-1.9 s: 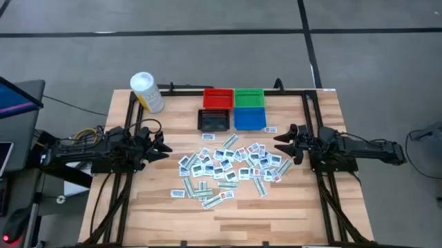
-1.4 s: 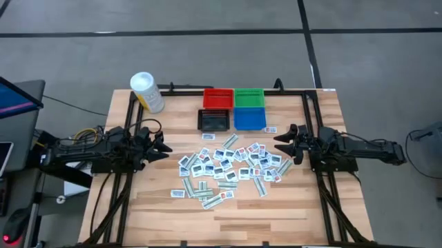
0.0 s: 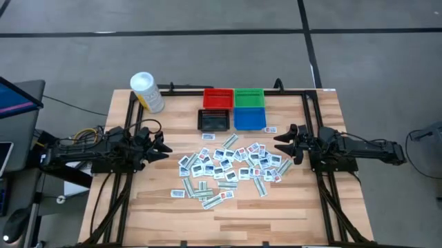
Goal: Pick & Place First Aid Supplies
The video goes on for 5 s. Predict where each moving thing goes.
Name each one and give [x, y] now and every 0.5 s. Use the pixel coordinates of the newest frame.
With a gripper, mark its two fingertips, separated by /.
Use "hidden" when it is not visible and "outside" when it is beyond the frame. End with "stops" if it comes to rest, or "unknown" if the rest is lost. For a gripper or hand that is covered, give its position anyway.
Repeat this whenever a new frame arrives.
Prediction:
robot's left gripper: [172, 151]/[169, 156] [170, 145]/[166, 149] [169, 132]/[166, 136] [164, 122]/[161, 124] [182, 118]/[182, 122] [188, 117]/[188, 122] stops
robot's right gripper: [274, 146]/[274, 139] [274, 146]/[274, 139] [279, 132]/[279, 124] [313, 98]/[314, 92] [277, 117]/[282, 110] [272, 133]/[276, 127] [275, 130]/[277, 126] [274, 127]/[275, 123] [271, 129]/[272, 125] [272, 133]/[273, 129] [273, 131]/[273, 129]

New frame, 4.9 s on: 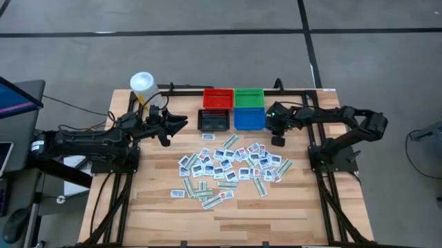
red and white packet: [271, 130] [271, 130] [271, 130] [271, 130] [271, 130] [271, 130] [271, 130] hidden hidden hidden [253, 110]
robot's right gripper: [273, 131]/[273, 129] [275, 129]/[275, 128] [275, 131]/[275, 130] [273, 135]/[274, 129] [272, 131]/[273, 126] [273, 134]/[274, 129] [274, 133]/[274, 131] [275, 131]/[275, 131] [277, 135]/[277, 134] [273, 135]/[273, 135] [254, 109]/[254, 109]

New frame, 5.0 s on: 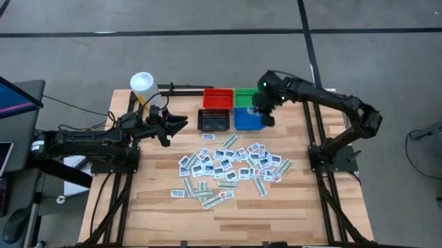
red and white packet: [253, 110] [249, 83] [249, 89] [250, 94] [252, 99] stops
robot's right gripper: [254, 109]/[254, 109] [251, 85]/[251, 85] [252, 92]/[252, 92] [251, 95]/[253, 91] [254, 95]/[256, 89] [265, 125]/[265, 120] [265, 147]/[265, 143] [262, 150]/[264, 142] stops

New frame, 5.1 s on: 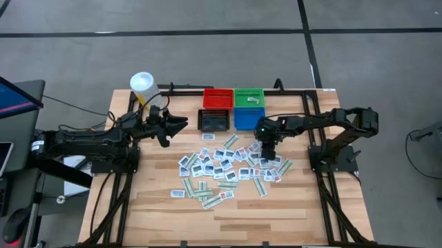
red and white packet: [262, 150] [262, 150] [261, 149] [255, 143] [247, 131] [244, 93] [243, 98] stops
robot's right gripper: [262, 149]/[263, 145] [262, 148]/[263, 145] [263, 147]/[263, 146] [260, 143]/[260, 142] [248, 128]/[248, 127] [242, 84]/[243, 83] [246, 91]/[248, 89] [248, 113]/[249, 109] [255, 139]/[256, 136] [256, 144]/[258, 141] [252, 146]/[256, 139]

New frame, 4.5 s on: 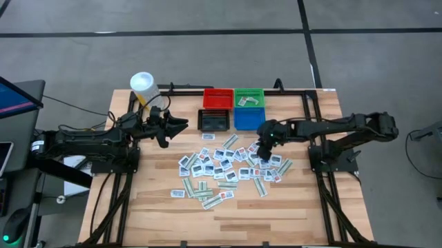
robot's right gripper: [256, 144]/[258, 141] [252, 146]/[256, 139] [249, 152]/[253, 144] [249, 152]/[253, 144] [251, 151]/[254, 147] [252, 150]/[253, 149] [255, 144]/[255, 144] [258, 146]/[258, 146] [259, 154]/[259, 147] [259, 153]/[259, 147] [260, 151]/[260, 150]

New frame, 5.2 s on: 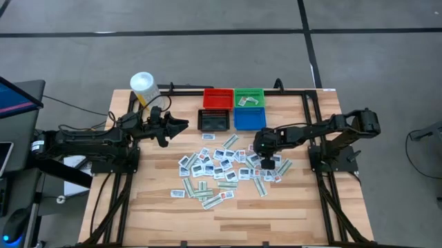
red and white packet: [254, 147] [249, 145] [244, 132] [239, 119] [241, 104] [246, 95] [248, 99] [248, 104] stops
robot's right gripper: [260, 151]/[260, 150] [253, 146]/[253, 146] [246, 142]/[246, 142] [240, 127]/[240, 127] [250, 97]/[250, 97] [253, 89]/[253, 89] [252, 95]/[253, 93] [244, 110]/[244, 106] [239, 149]/[239, 145] [243, 155]/[244, 151] [243, 149]/[244, 145]

